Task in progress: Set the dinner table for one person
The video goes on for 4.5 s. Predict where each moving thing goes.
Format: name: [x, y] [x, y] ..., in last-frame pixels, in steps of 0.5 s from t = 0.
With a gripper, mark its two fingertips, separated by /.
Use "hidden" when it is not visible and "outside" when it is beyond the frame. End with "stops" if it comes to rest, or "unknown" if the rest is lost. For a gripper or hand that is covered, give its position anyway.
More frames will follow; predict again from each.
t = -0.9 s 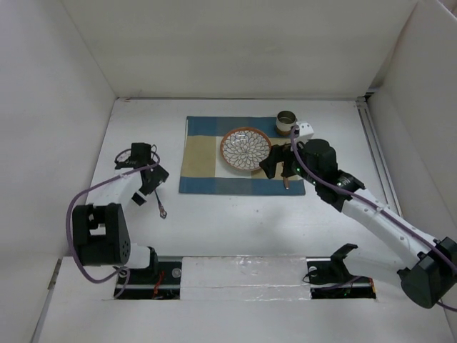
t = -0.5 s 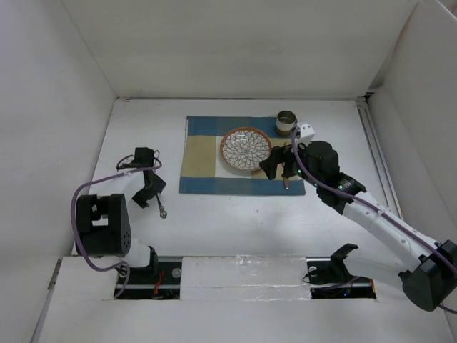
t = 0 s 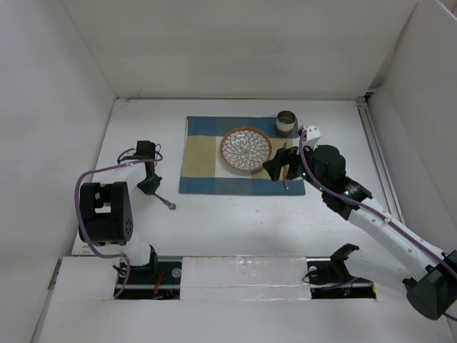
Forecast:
metal fork: [156, 194] [161, 167] [203, 159] [201, 154] [203, 155] [204, 156] [205, 160] stops
robot's left gripper: [153, 194]/[153, 194] [158, 163]/[159, 163] [203, 158]/[204, 158] [203, 155]/[204, 155] [204, 154]/[205, 154] [205, 157]/[206, 157] [204, 160]/[207, 159] [190, 160]/[213, 157] [152, 136]/[179, 124] [100, 168]/[125, 145]
robot's right gripper: [263, 163]/[284, 155] [268, 161]/[289, 155] [271, 161]/[292, 156] [269, 164]/[290, 160] [268, 166]/[289, 161] [268, 166]/[288, 161] [267, 166]/[288, 162] [268, 167]/[289, 162] [311, 146]/[338, 146] [405, 179]/[435, 183]

